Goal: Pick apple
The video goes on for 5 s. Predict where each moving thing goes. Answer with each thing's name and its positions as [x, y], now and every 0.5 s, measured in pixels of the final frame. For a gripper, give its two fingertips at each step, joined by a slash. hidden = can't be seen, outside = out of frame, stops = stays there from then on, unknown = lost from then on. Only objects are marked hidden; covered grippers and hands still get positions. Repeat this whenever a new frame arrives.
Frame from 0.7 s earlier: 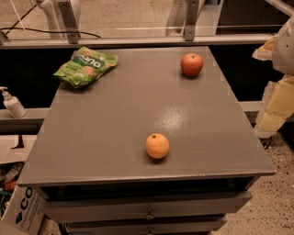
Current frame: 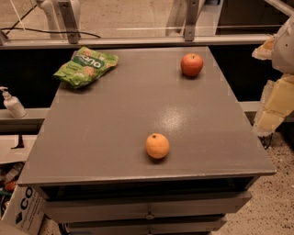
robot gripper: [259, 133]/[254, 55] [242, 121]/[243, 57] [227, 110]/[234, 56] [222, 100]/[233, 54] [218, 95]/[232, 52] [212, 94]/[229, 52] [201, 89]/[224, 54] [195, 82]/[218, 55] [188, 78]/[210, 54] [181, 73]/[202, 53] [181, 71]/[195, 56]

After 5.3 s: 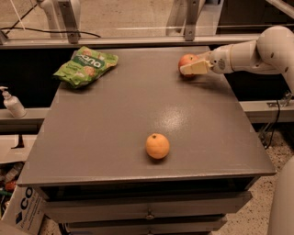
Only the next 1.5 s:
red apple: [189, 66] [190, 64] [185, 60] [181, 59]
robot gripper: [182, 70]/[192, 58] [183, 68]/[192, 56] [179, 65]/[188, 51] [176, 63]/[185, 49]

